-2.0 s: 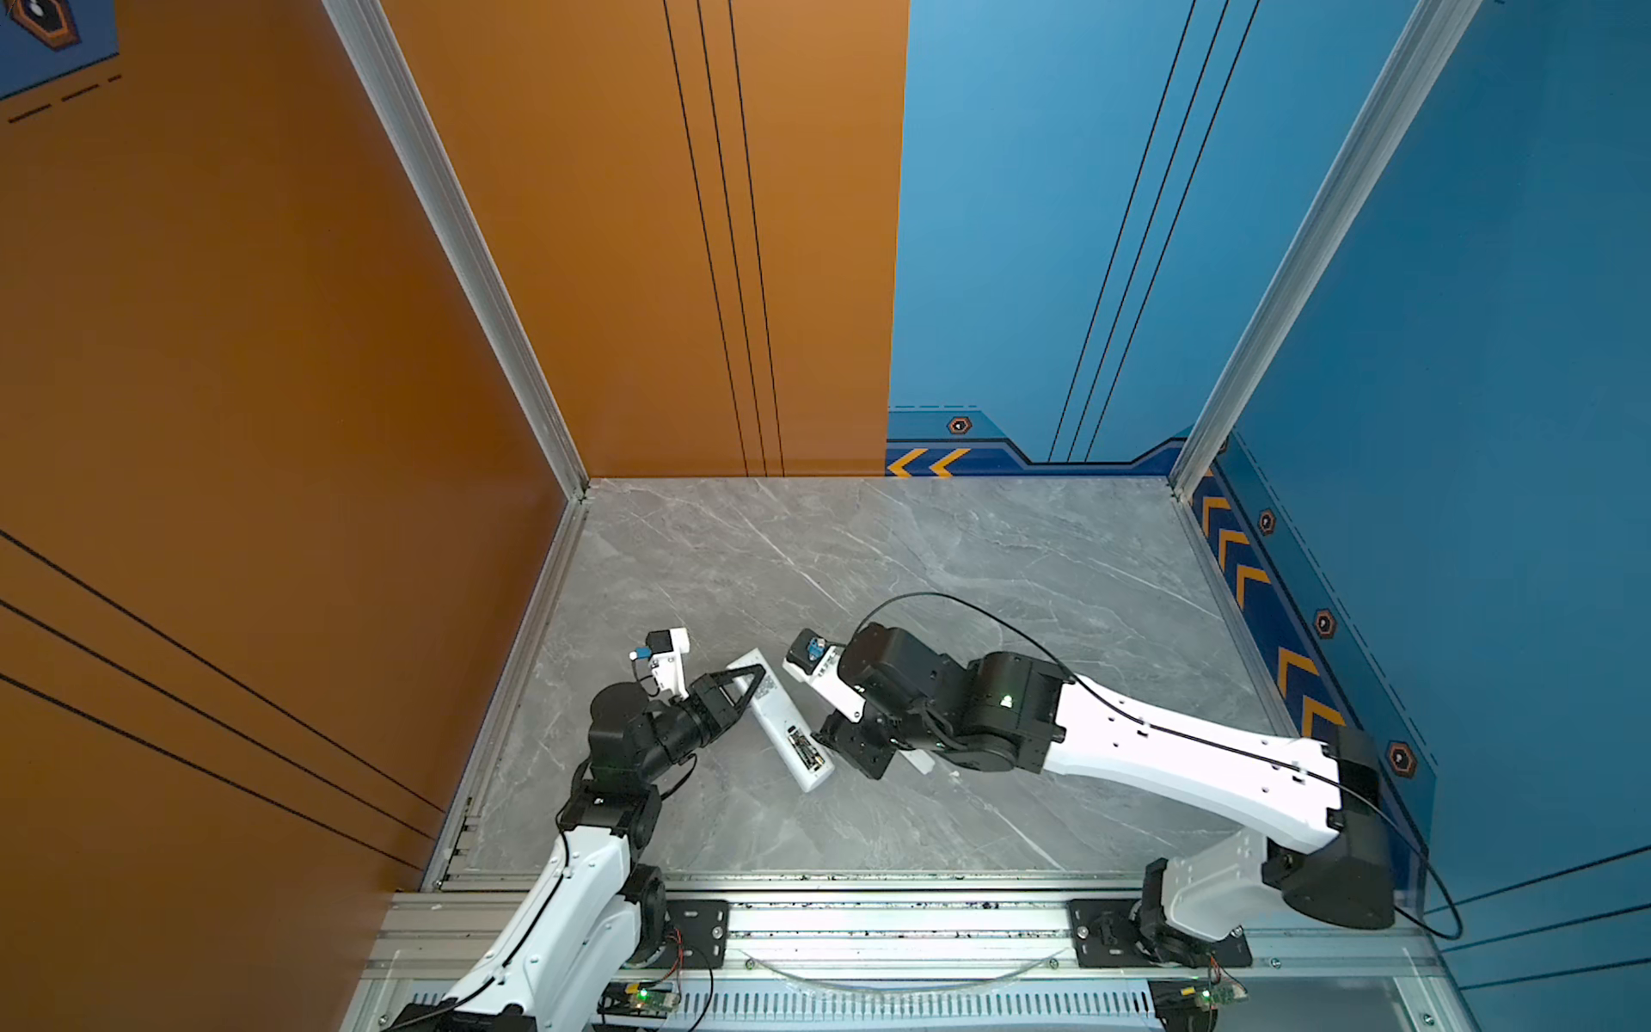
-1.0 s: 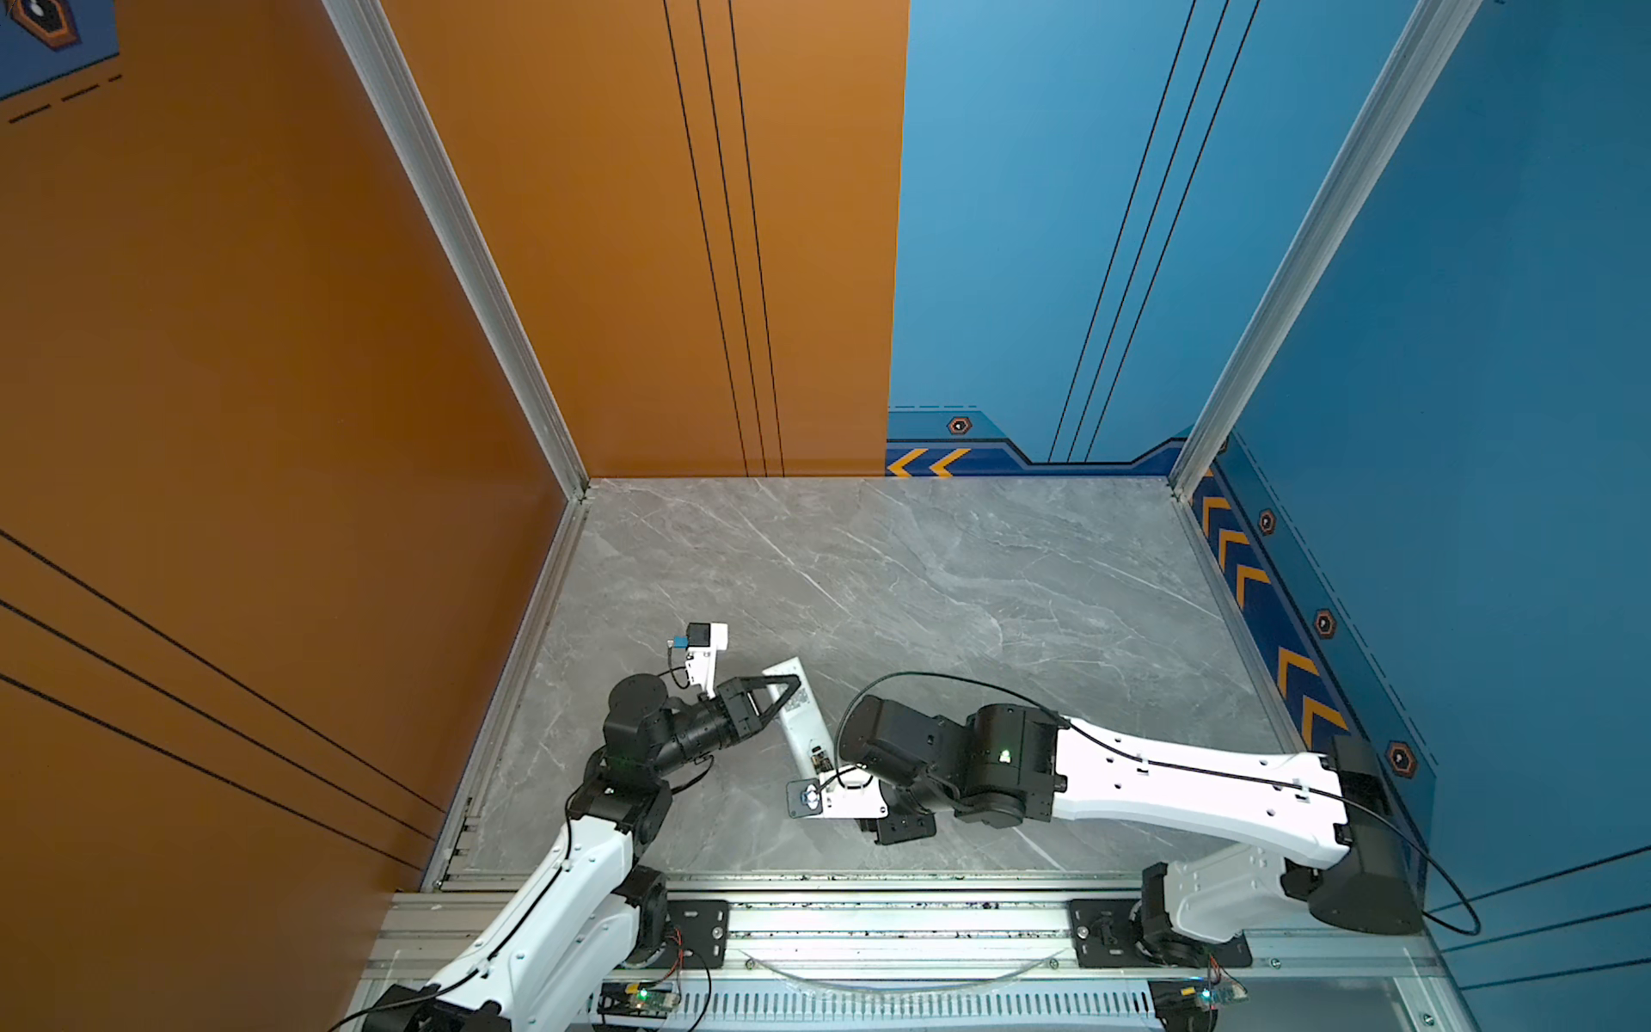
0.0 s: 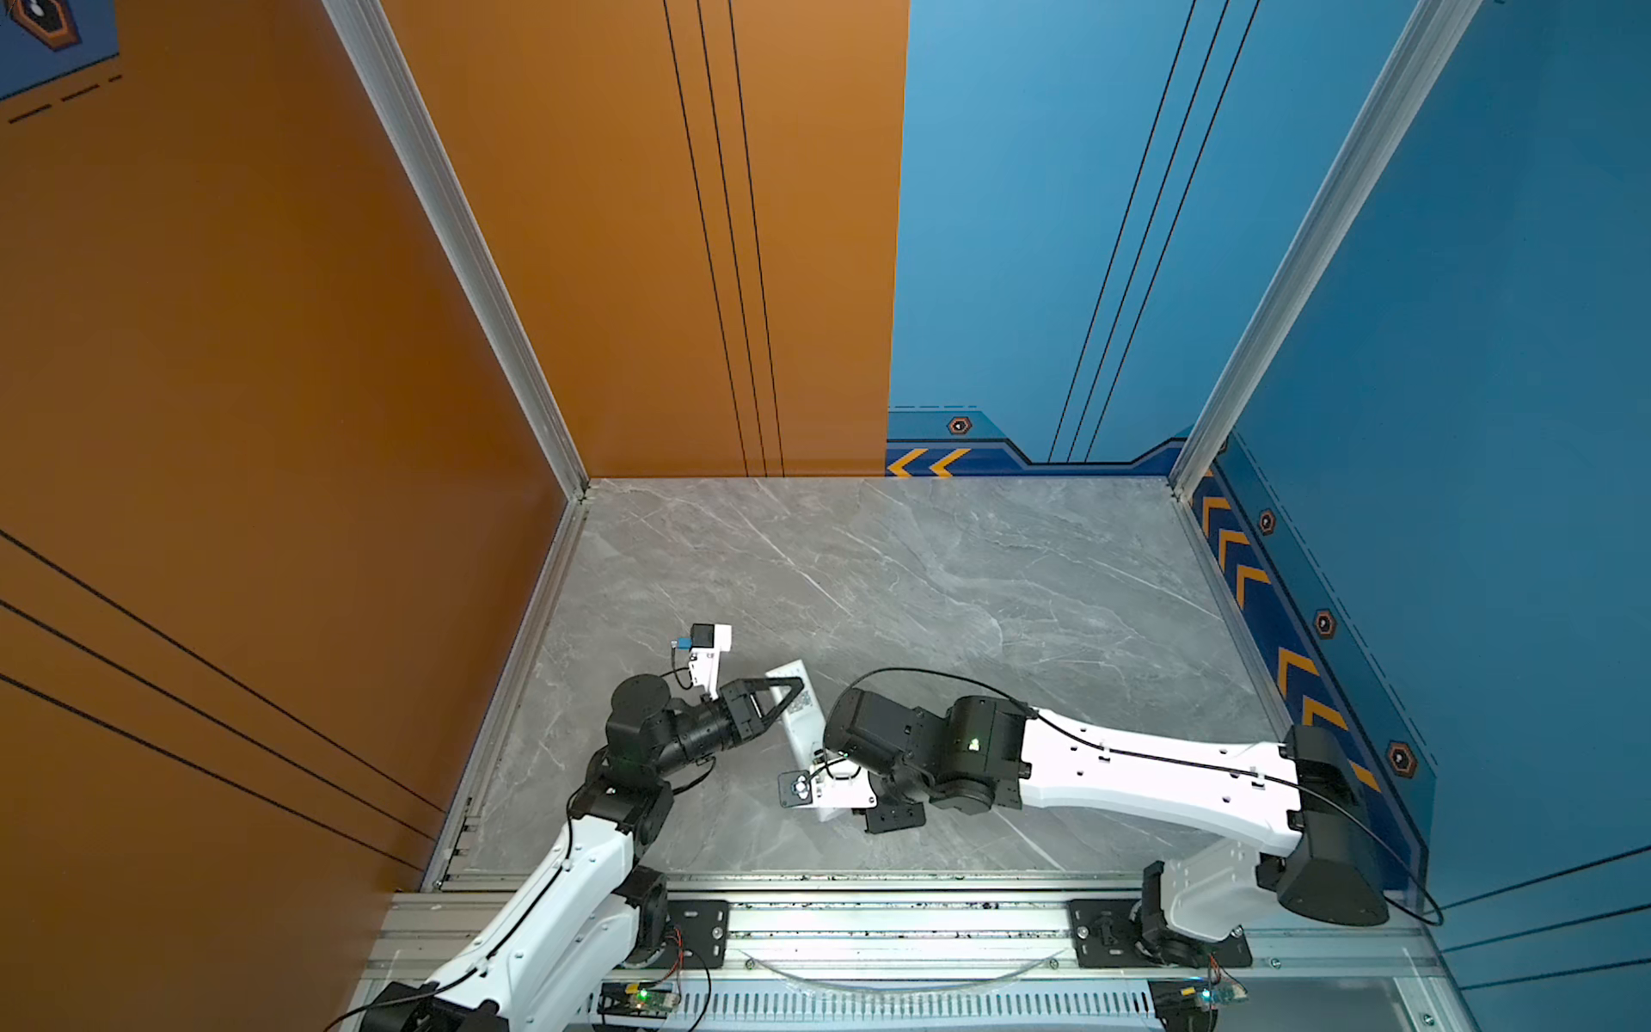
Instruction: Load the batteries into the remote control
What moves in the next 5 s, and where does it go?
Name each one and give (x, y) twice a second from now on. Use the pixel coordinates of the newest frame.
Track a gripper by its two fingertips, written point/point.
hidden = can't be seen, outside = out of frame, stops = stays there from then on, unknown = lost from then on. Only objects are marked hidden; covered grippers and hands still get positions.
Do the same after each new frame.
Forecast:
robot's right gripper: (852, 796)/(849, 776) (849, 798)/(847, 780) (846, 794)/(844, 780) (843, 788)/(842, 779) (842, 783)/(842, 780) (840, 781)/(840, 777) (839, 777)/(839, 773) (840, 773)/(840, 770) (840, 765)/(840, 762) stops

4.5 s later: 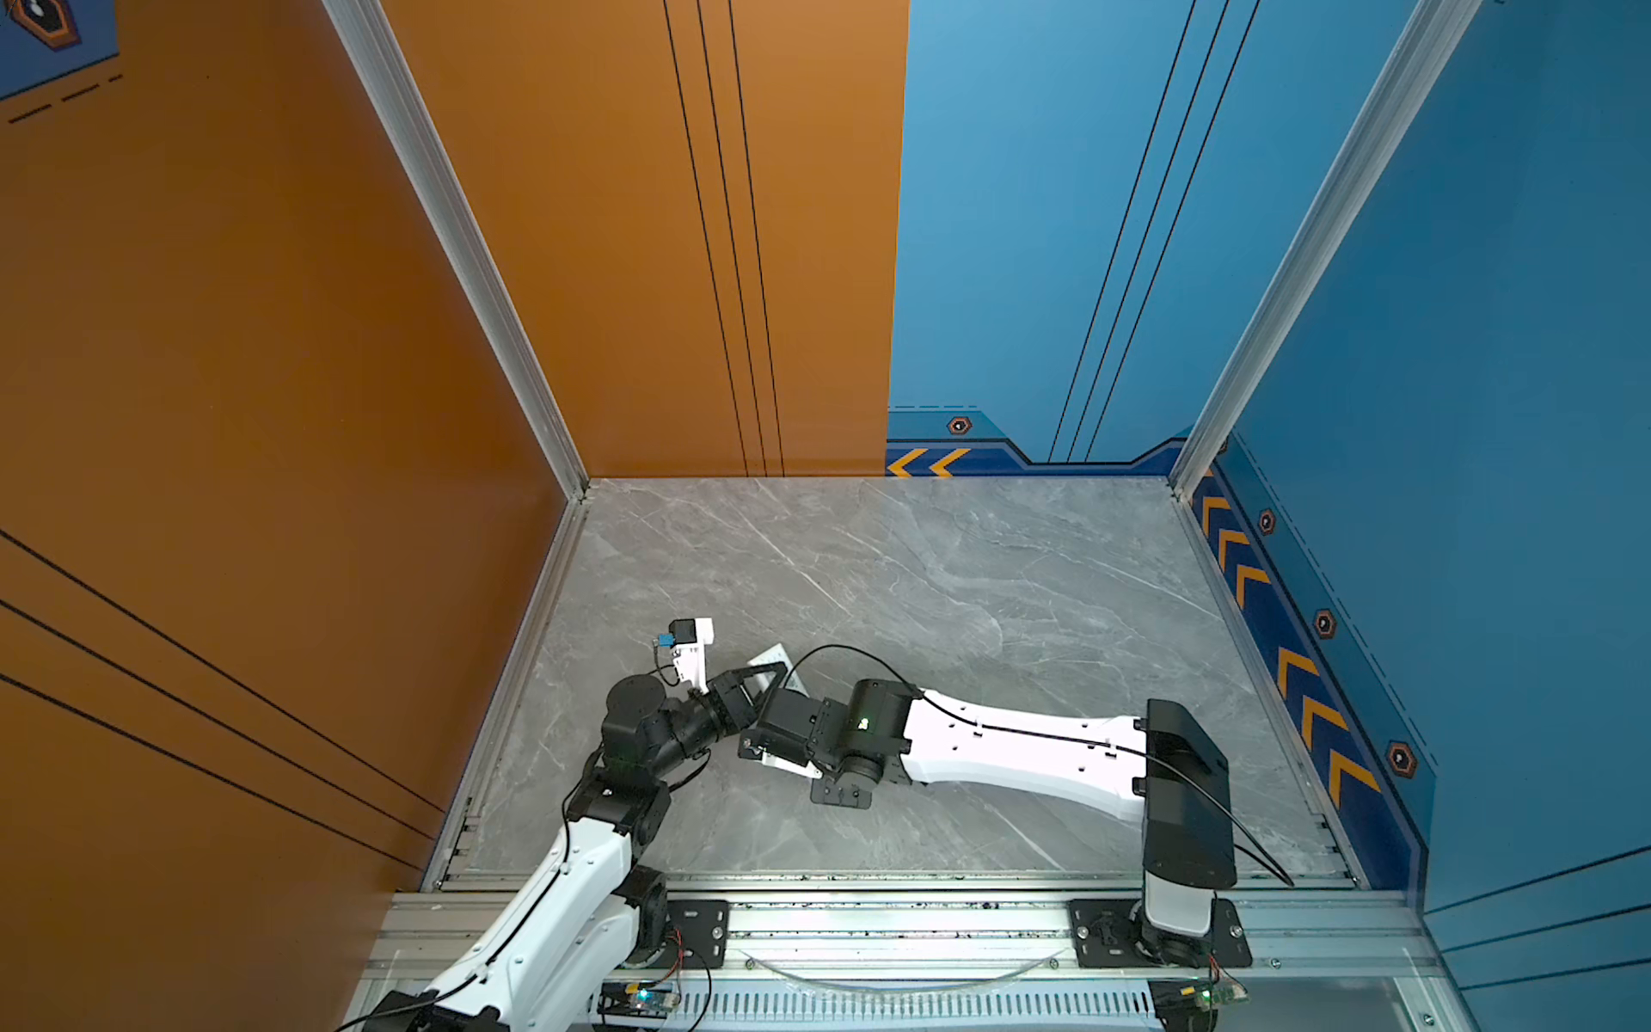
robot's right gripper: (837, 757)/(837, 754) (835, 757)/(836, 754) (827, 737)/(829, 730) (834, 747)/(843, 721) (860, 746)/(883, 701) (887, 732)/(924, 689) (893, 741)/(932, 703) (890, 747)/(926, 714) (890, 753)/(924, 723) (888, 756)/(916, 730) (888, 751)/(906, 735)

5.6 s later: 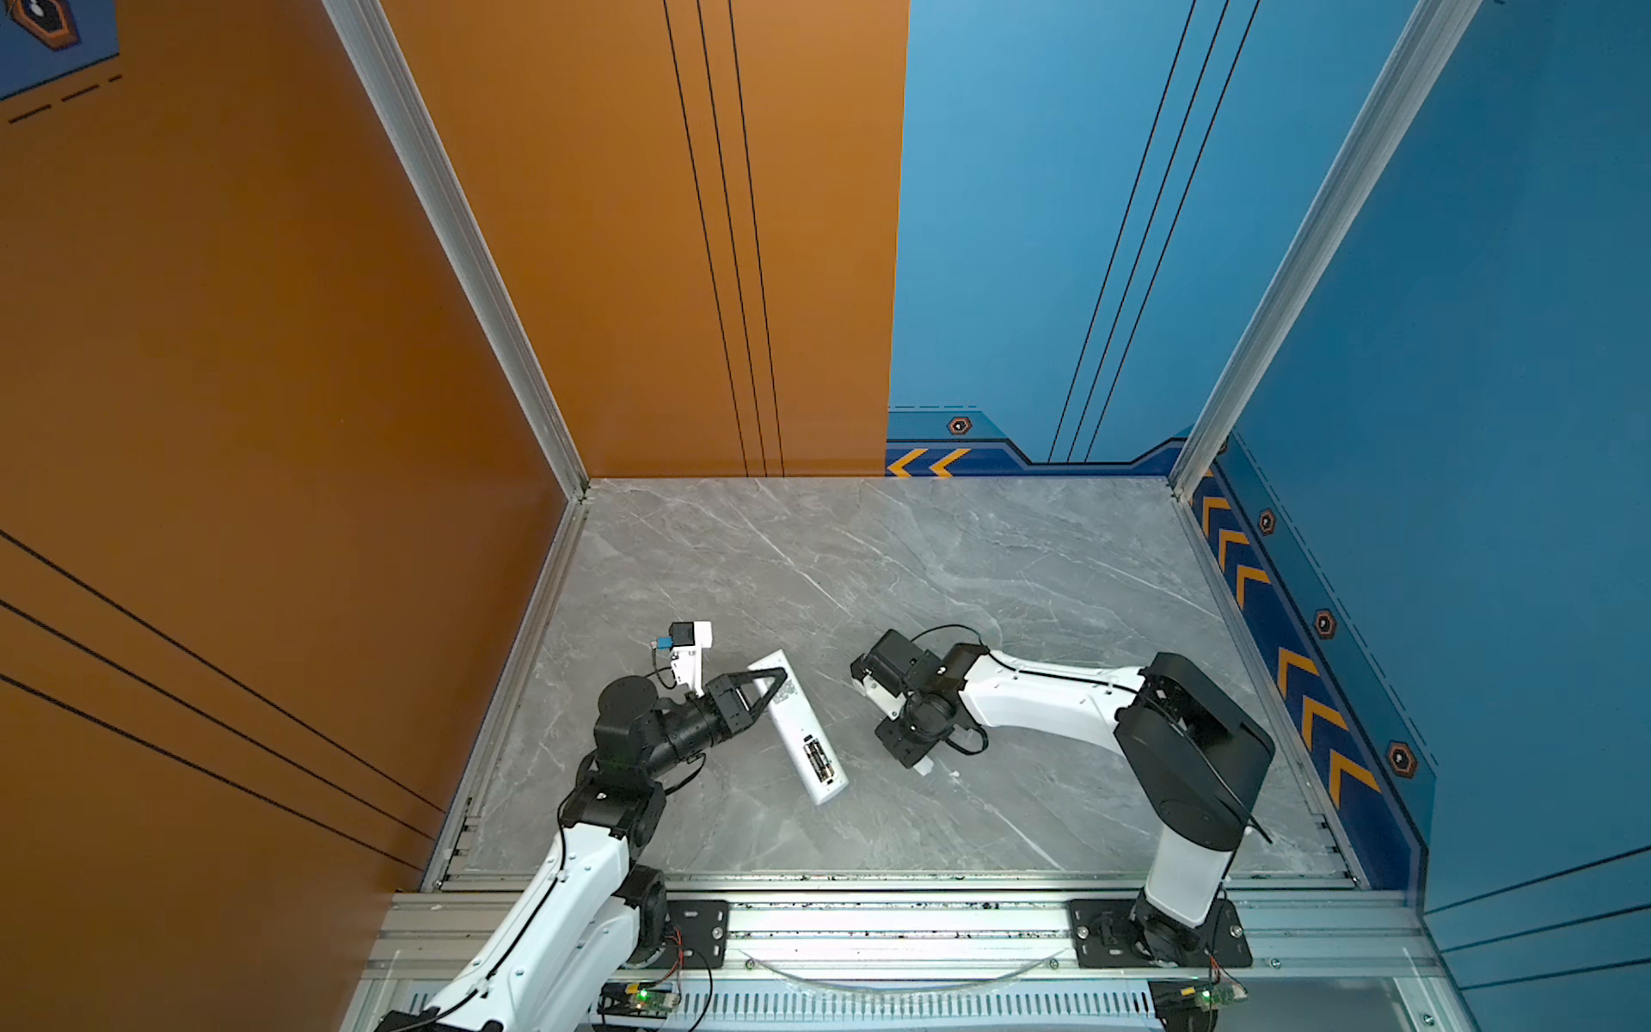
white battery cover: (916, 756) (916, 756) hidden hidden hidden hidden (838, 751) (826, 751) (814, 751) stops
robot's right gripper: (894, 748)/(906, 737) (896, 747)/(906, 737) (892, 737)/(901, 728) (886, 722)/(896, 713) (872, 713)/(883, 704) (844, 725)/(854, 715) (824, 726)/(834, 716) (811, 733)/(822, 723) stops

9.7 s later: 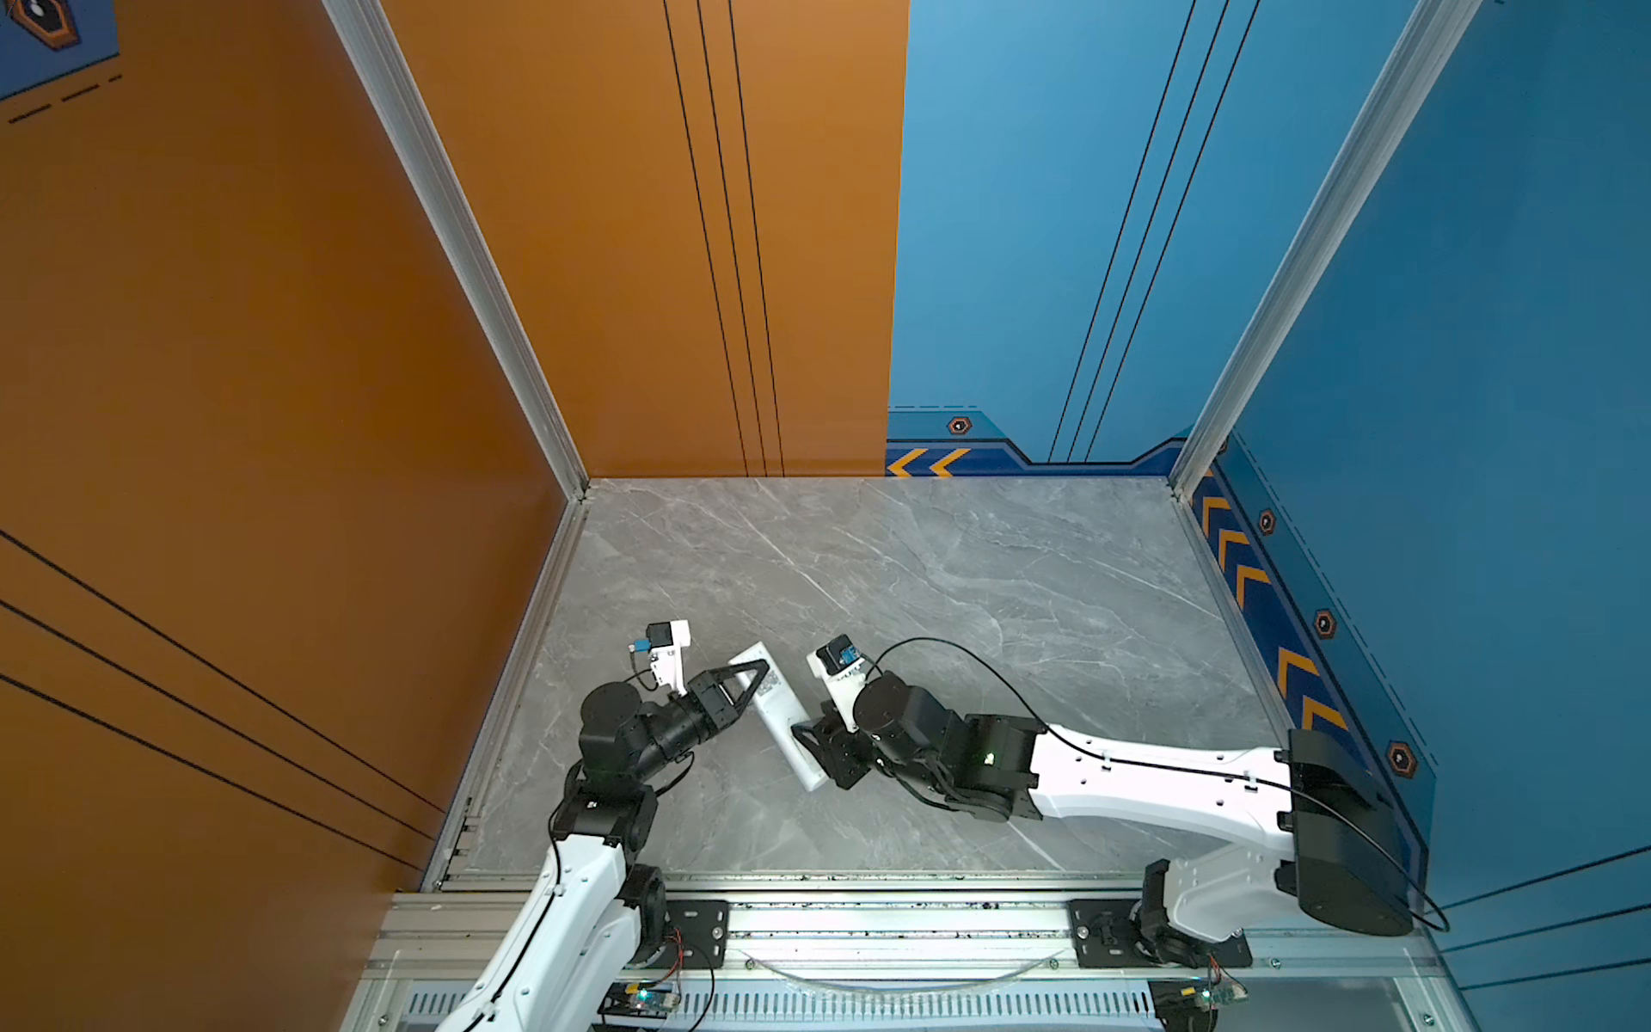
white remote control: (782, 717) (782, 717) (782, 717) (782, 717) (782, 717) (778, 715) (776, 715) (776, 715) (782, 715) (795, 702) (794, 679)
white battery cover: (802, 751) (802, 751) (802, 751) (802, 751) (802, 751) (800, 749) (800, 748) (800, 748) (805, 748) (816, 736) (814, 714)
robot's right gripper: (797, 728)/(823, 708) (807, 723)/(833, 705) (805, 728)/(830, 711) (805, 730)/(830, 713) (804, 739)/(845, 709) (793, 762)/(835, 725) (792, 760)/(820, 735) (790, 767)/(817, 743) (793, 765)/(814, 745) (810, 754)/(830, 737) (807, 733)/(818, 714)

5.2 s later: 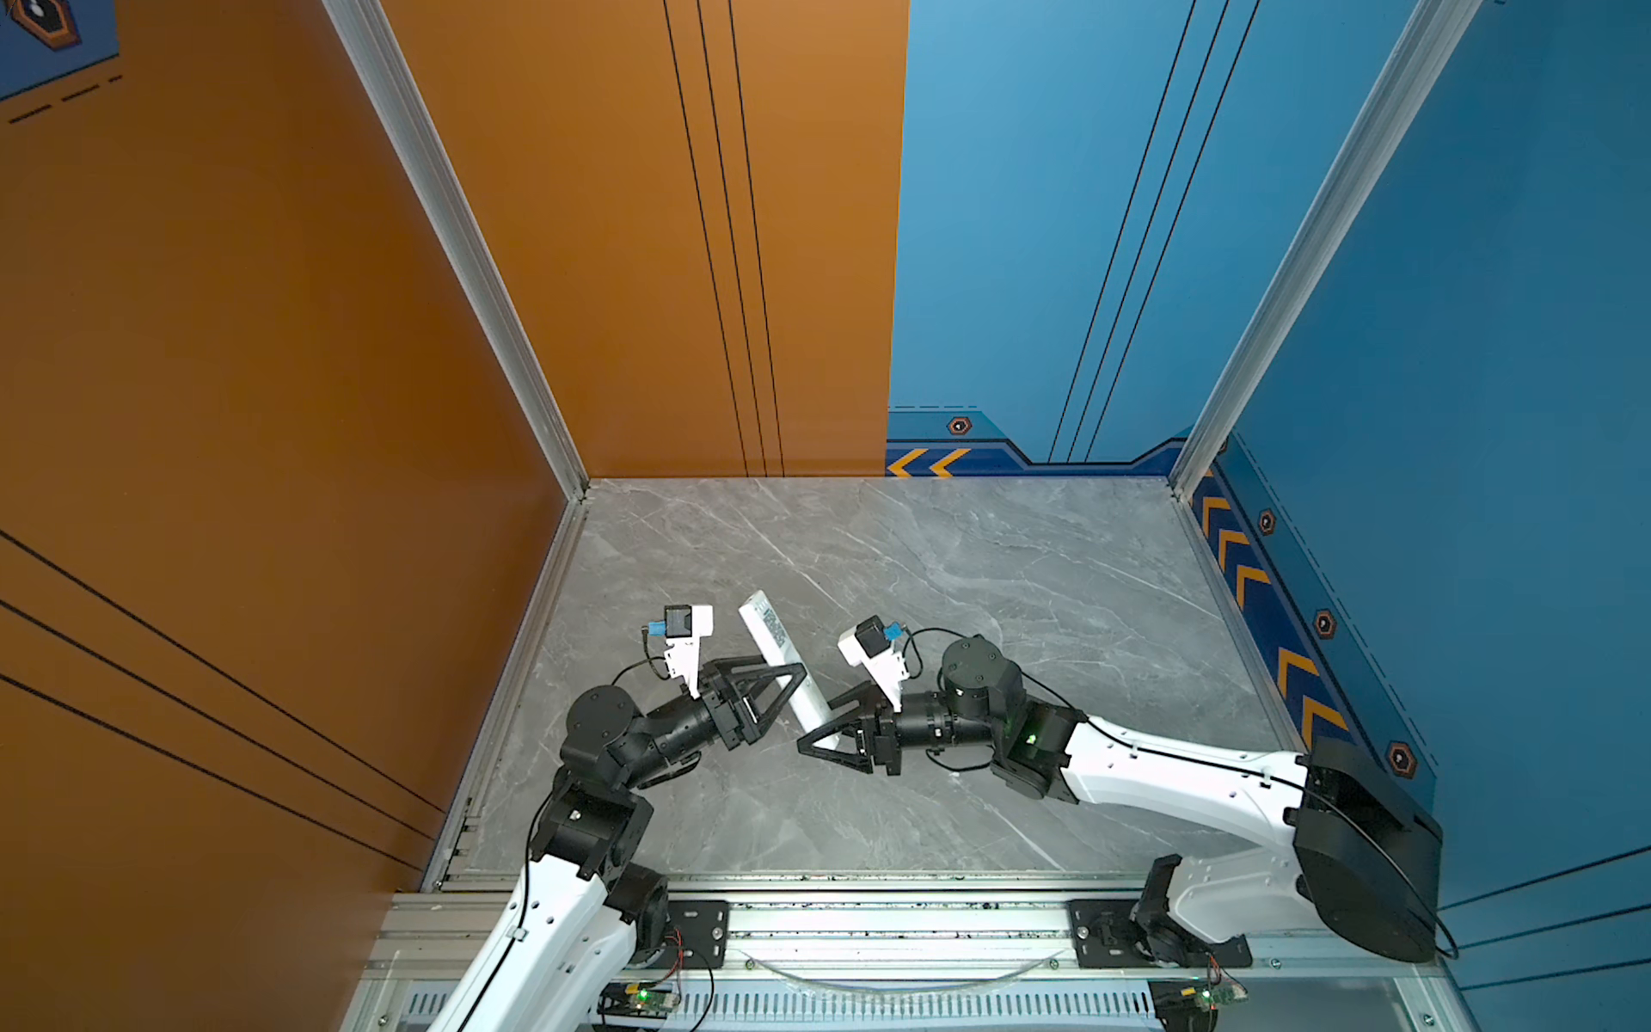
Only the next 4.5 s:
white remote control: (789, 668) (790, 666) (791, 666) (775, 663) (759, 694) (772, 731) (781, 738) stops
robot's left gripper: (785, 660)/(804, 671) (800, 663)/(810, 675) (801, 661)/(811, 672) (769, 655)/(792, 656) (742, 695)/(774, 690) (761, 723)/(795, 724) (769, 730)/(803, 729) (771, 734)/(804, 732) stops
robot's right gripper: (802, 739)/(809, 720) (801, 742)/(804, 723) (799, 742)/(804, 719) (810, 762)/(840, 707) (885, 710)/(938, 669) (910, 704)/(967, 670) (914, 703)/(971, 671) (918, 702)/(975, 672) stops

